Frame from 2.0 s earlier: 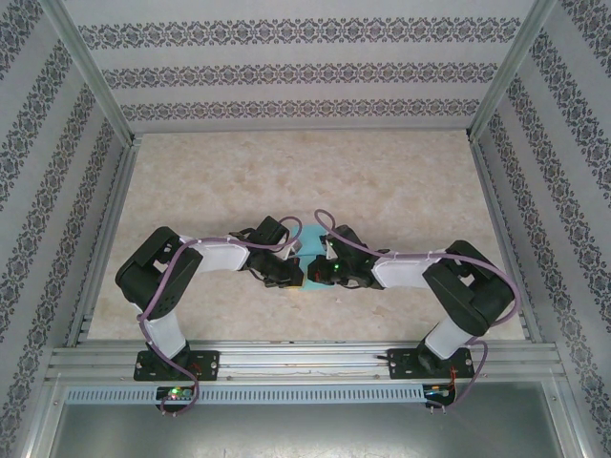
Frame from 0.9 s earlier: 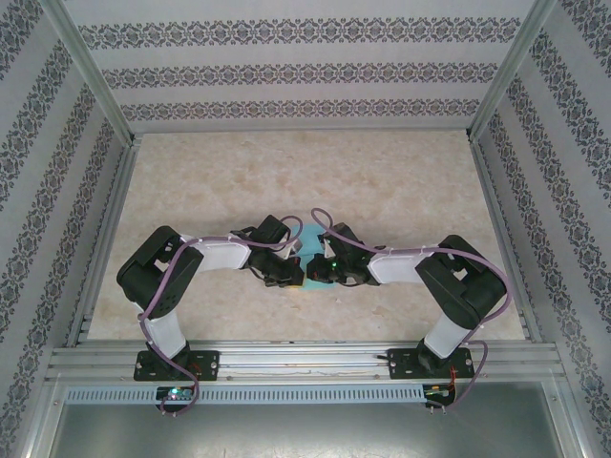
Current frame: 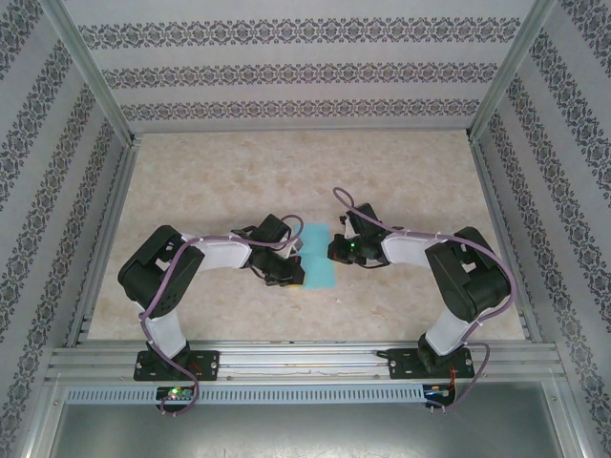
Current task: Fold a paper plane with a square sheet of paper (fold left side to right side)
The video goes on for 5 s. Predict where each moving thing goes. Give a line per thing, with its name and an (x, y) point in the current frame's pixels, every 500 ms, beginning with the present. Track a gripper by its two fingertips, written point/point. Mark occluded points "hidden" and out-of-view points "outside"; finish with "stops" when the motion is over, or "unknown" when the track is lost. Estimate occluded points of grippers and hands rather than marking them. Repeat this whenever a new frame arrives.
robot's left gripper: (302, 285)/(302, 285) (303, 285)/(303, 285) (303, 285)/(303, 285) (313, 272)/(314, 272) (312, 277)/(312, 277) (305, 285)/(306, 285) (301, 290)/(301, 290) (288, 265)/(300, 263) (298, 259)/(305, 257) (303, 259)/(304, 258) (302, 250)/(302, 250)
robot's right gripper: (330, 255)/(330, 255) (321, 252)/(322, 252) (326, 256)/(326, 257) (326, 256)/(326, 257) (326, 257)/(327, 257) (326, 257)/(327, 257) (326, 256)/(327, 256) (326, 233)/(340, 237) (339, 241)/(359, 247) (340, 245)/(359, 250) (321, 247)/(335, 254)

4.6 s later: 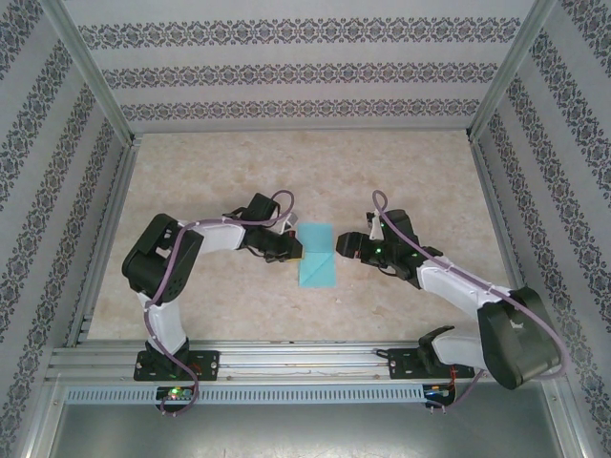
light blue paper sheet: (316, 256) (317, 251) (317, 246) (320, 231) (324, 199) (324, 181) (317, 184) (312, 192) (288, 223) (272, 252) (294, 260)
robot's left gripper: (303, 257)/(303, 257) (302, 250)/(302, 250) (299, 249)/(302, 248) (271, 221)/(289, 217) (276, 196)/(284, 193) (303, 199)/(305, 197) (307, 200)/(307, 199) (303, 205)/(303, 205) (285, 235)/(285, 235) (269, 262)/(269, 262) (297, 271)/(301, 272)
robot's right gripper: (338, 244)/(355, 250) (318, 247)/(330, 254) (315, 246)/(317, 247) (327, 220)/(327, 220) (339, 188)/(340, 188) (323, 187)/(323, 187) (320, 187)/(321, 186) (341, 195)/(348, 193) (379, 220)/(397, 224) (398, 226)/(419, 234) (396, 230)/(417, 238)

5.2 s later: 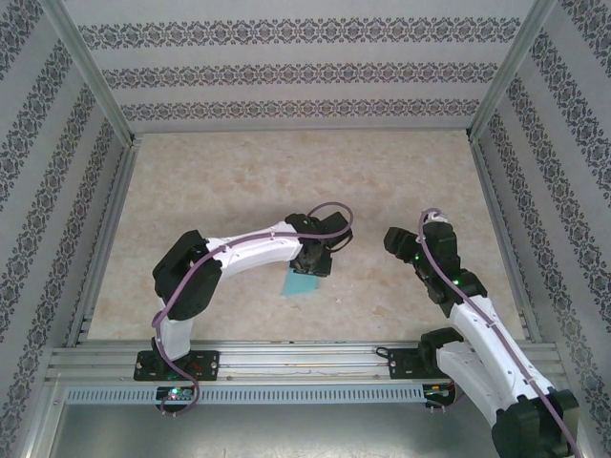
robot's left gripper: (306, 269)/(318, 270) (306, 246)/(320, 244) (278, 243)/(284, 241) (279, 243)/(283, 242) (281, 258)/(285, 256) (282, 269)/(288, 267) (285, 270)/(289, 269) stops
robot's right gripper: (392, 232)/(412, 240) (370, 239)/(382, 244) (324, 260)/(325, 261) (316, 266)/(317, 266) (316, 265)/(317, 265) (318, 264)/(319, 264) (318, 264)/(318, 264) (318, 264)/(318, 264) (319, 262)/(322, 262) (308, 275)/(325, 264) (298, 304)/(310, 287)

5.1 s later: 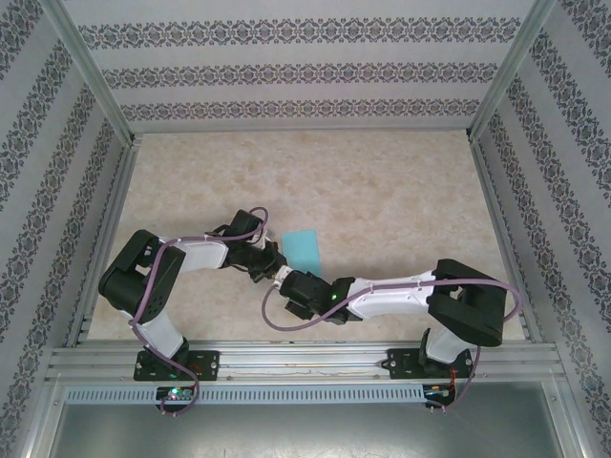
robot's left gripper: (289, 272)/(289, 272) (290, 270)/(290, 270) (278, 258)/(286, 252) (293, 249)/(296, 248) (295, 259)/(295, 259) stops
robot's right gripper: (294, 301)/(305, 284) (289, 291)/(291, 288) (294, 290)/(295, 289) (289, 292)/(289, 292) (292, 291)/(292, 290) (303, 280)/(304, 279) (311, 273)/(312, 273) stops

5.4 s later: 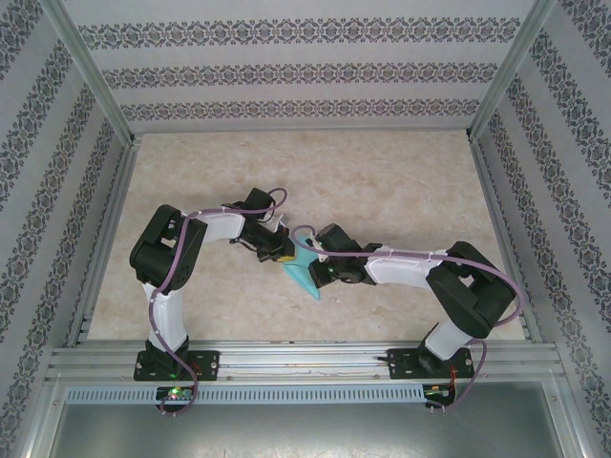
robot's left gripper: (295, 259)/(295, 259) (295, 259)/(295, 259) (295, 259)/(295, 259) (295, 259)/(295, 259) (294, 259)/(296, 259) (288, 243)/(294, 242) (281, 255)/(283, 255) (298, 269)/(299, 268) (300, 270)/(301, 269) (298, 271)/(299, 271) (297, 274)/(298, 274)

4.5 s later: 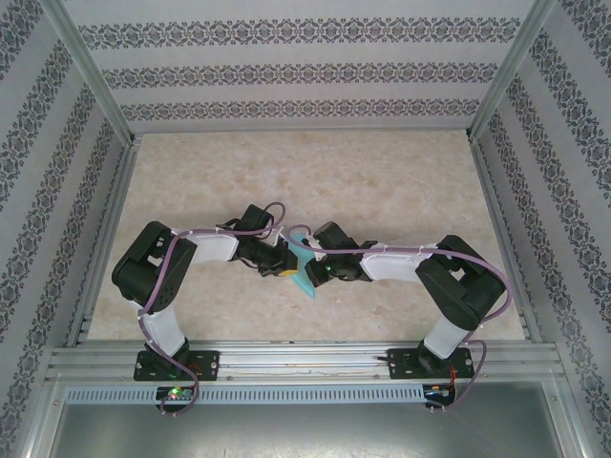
robot's right gripper: (309, 273)/(310, 272) (309, 273)/(310, 272) (311, 271)/(315, 269) (312, 272)/(313, 272) (304, 293)/(304, 293) (304, 295)/(304, 295) (306, 297)/(306, 297) (312, 304)/(313, 304) (304, 290)/(305, 290) (308, 295)/(309, 295) (309, 295)/(309, 295)

